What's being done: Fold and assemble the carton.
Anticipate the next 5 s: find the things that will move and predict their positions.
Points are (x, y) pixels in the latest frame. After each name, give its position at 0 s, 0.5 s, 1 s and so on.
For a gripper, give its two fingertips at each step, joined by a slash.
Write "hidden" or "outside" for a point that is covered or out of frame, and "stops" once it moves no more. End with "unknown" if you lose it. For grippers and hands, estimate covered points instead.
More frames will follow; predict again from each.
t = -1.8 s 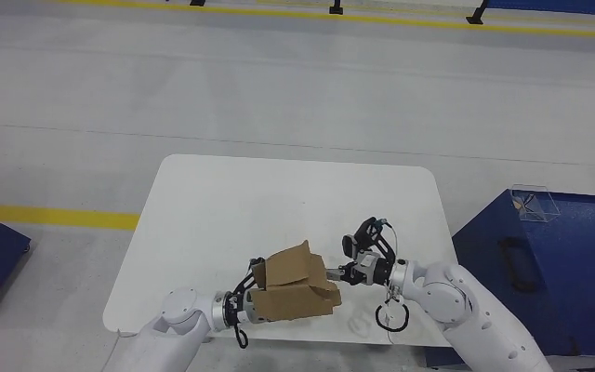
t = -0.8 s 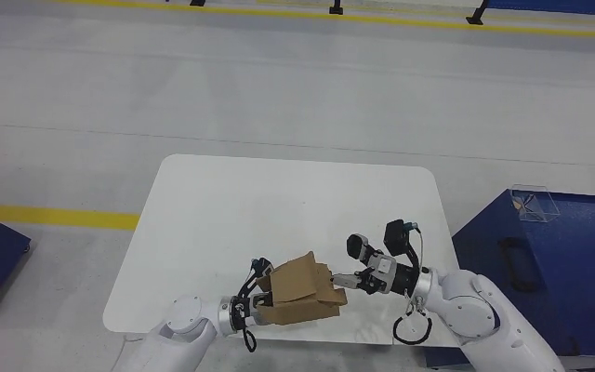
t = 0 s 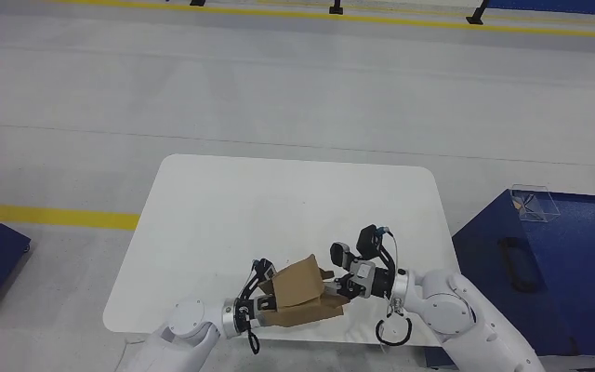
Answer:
brown cardboard carton: (300, 294) (288, 272) (289, 272) (289, 272) (287, 271) (284, 270) (286, 270) (286, 268) (288, 266) (290, 264) (297, 259)
robot's left gripper: (315, 301)/(315, 301) (302, 277)/(301, 277) (304, 276)/(304, 276) (304, 276)/(304, 276) (304, 277)/(304, 277) (300, 273)/(300, 272) (302, 273)/(302, 273) (300, 271)/(300, 270) (303, 270)/(303, 270) (303, 270)/(303, 270) (318, 263)/(317, 263)
robot's right gripper: (314, 289)/(331, 250) (337, 269)/(354, 236) (314, 278)/(342, 241) (309, 281)/(337, 240) (326, 241)/(366, 207) (304, 255)/(346, 214) (297, 263)/(340, 221) (343, 233)/(387, 203) (360, 233)/(396, 207) (361, 233)/(398, 208) (331, 267)/(358, 234)

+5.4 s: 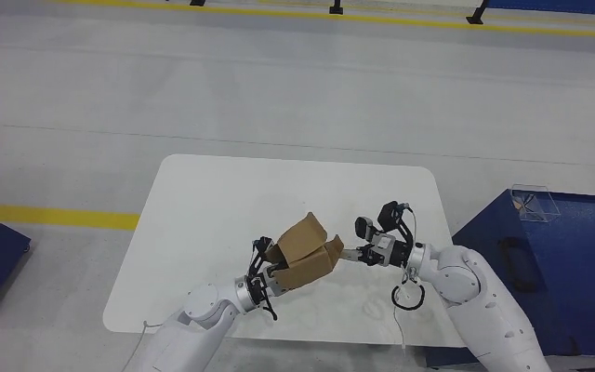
brown cardboard carton: (304, 255) (305, 261) (305, 266) (304, 271) (300, 274) (299, 274) (309, 273) (318, 272) (313, 275) (294, 278) (292, 281)
robot's left gripper: (319, 261)/(319, 260) (321, 267)/(321, 267) (321, 274)/(321, 274) (319, 278)/(319, 278) (318, 280)/(317, 280) (314, 280)/(314, 280) (314, 280)/(314, 280) (337, 280)/(337, 280) (338, 286)/(337, 286) (304, 294)/(303, 293) (323, 298)/(304, 283)
robot's right gripper: (337, 255)/(356, 224) (334, 254)/(353, 222) (328, 261)/(350, 225) (328, 258)/(352, 223) (319, 270)/(343, 234) (356, 232)/(386, 207) (406, 212)/(449, 202) stops

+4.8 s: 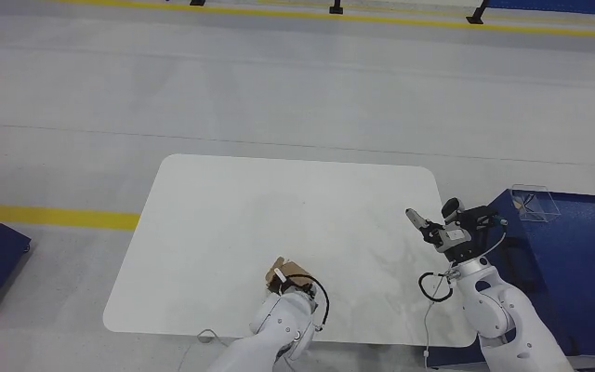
robot's left gripper: (307, 292)/(306, 291) (340, 306)/(298, 268) (327, 307)/(295, 254) (326, 307)/(295, 254) (264, 327)/(271, 271) (263, 333)/(282, 281) (267, 335)/(288, 284) (272, 329)/(291, 277) (287, 311)/(286, 259) (286, 311)/(286, 259) (286, 302)/(280, 252)
robot's right gripper: (406, 212)/(449, 202) (406, 212)/(449, 202) (406, 212)/(449, 202) (406, 212)/(449, 202) (332, 254)/(370, 226) (306, 283)/(339, 247) (299, 282)/(332, 247) (315, 272)/(349, 238) (317, 299)/(343, 260) (305, 266)/(338, 237) (311, 246)/(346, 222)

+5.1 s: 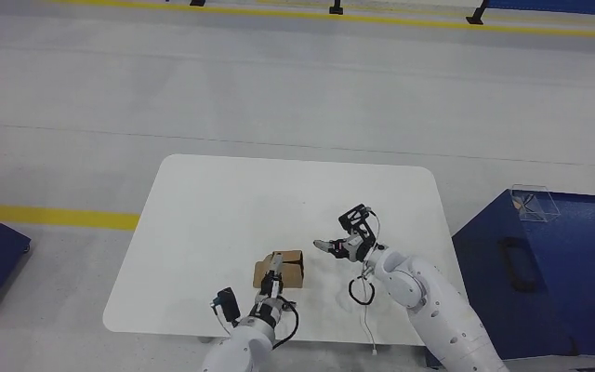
brown cardboard carton: (282, 270) (282, 270) (282, 270) (281, 270) (281, 270) (281, 269) (280, 266) (283, 265) (287, 265) (291, 264) (299, 266)
robot's left gripper: (287, 298)/(278, 253) (290, 294)/(276, 251) (279, 286)/(243, 259) (277, 287)/(243, 268) (272, 285)/(255, 267) (267, 283)/(248, 262) (260, 278)/(239, 260) (258, 273)/(234, 254) (253, 261)/(221, 252) (266, 261)/(235, 253) (272, 260)/(245, 254)
robot's right gripper: (313, 244)/(348, 222) (314, 244)/(349, 221) (287, 260)/(323, 228) (285, 258)/(322, 227) (284, 261)/(321, 228) (283, 262)/(320, 230) (283, 263)/(319, 230) (284, 264)/(320, 231) (284, 268)/(320, 234) (296, 260)/(334, 229) (315, 252)/(355, 225)

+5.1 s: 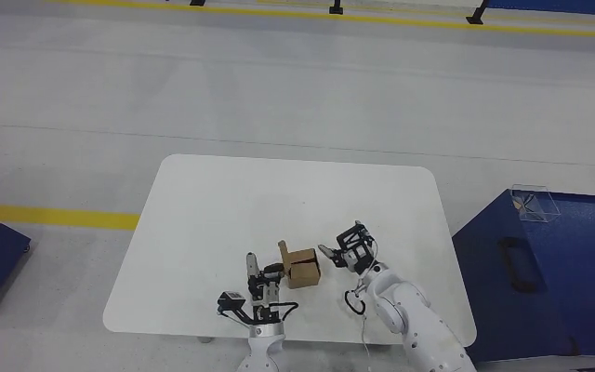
robot's left gripper: (275, 261)/(248, 255) (293, 261)/(273, 250) (293, 261)/(265, 247) (282, 251)/(260, 231) (277, 261)/(285, 229) (279, 262)/(290, 230) (275, 285)/(308, 253) (282, 276)/(307, 250) (292, 271)/(307, 254) stops
robot's right gripper: (318, 248)/(358, 224) (315, 252)/(353, 228) (317, 244)/(356, 224) (328, 230)/(369, 217) (331, 226)/(371, 215) (329, 229)/(369, 217) (319, 244)/(358, 226) (316, 245)/(355, 227) (322, 241)/(362, 225) (316, 245)/(356, 228) (313, 248)/(352, 230)

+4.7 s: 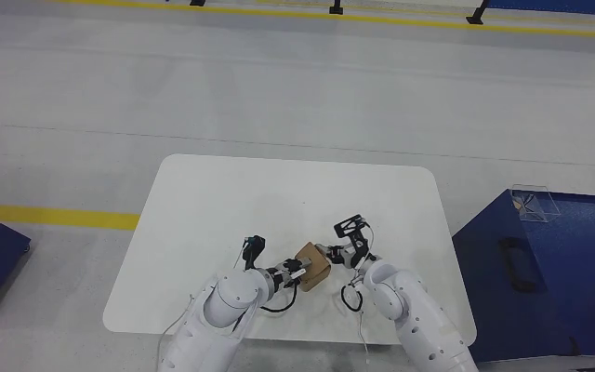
robot's left gripper: (296, 274)/(311, 258) (294, 276)/(310, 259) (294, 277)/(309, 260) (292, 277)/(309, 258) (278, 270)/(311, 245) (281, 271)/(315, 248) (269, 241)/(316, 244) (278, 248)/(321, 281) (282, 251)/(324, 281) (293, 252)/(320, 271) (298, 247)/(323, 255)
robot's right gripper: (314, 247)/(353, 229) (313, 248)/(352, 230) (318, 240)/(357, 225) (313, 251)/(351, 231) (330, 234)/(370, 220) (336, 230)/(376, 219) (361, 215)/(402, 216) (366, 212)/(406, 216) stops

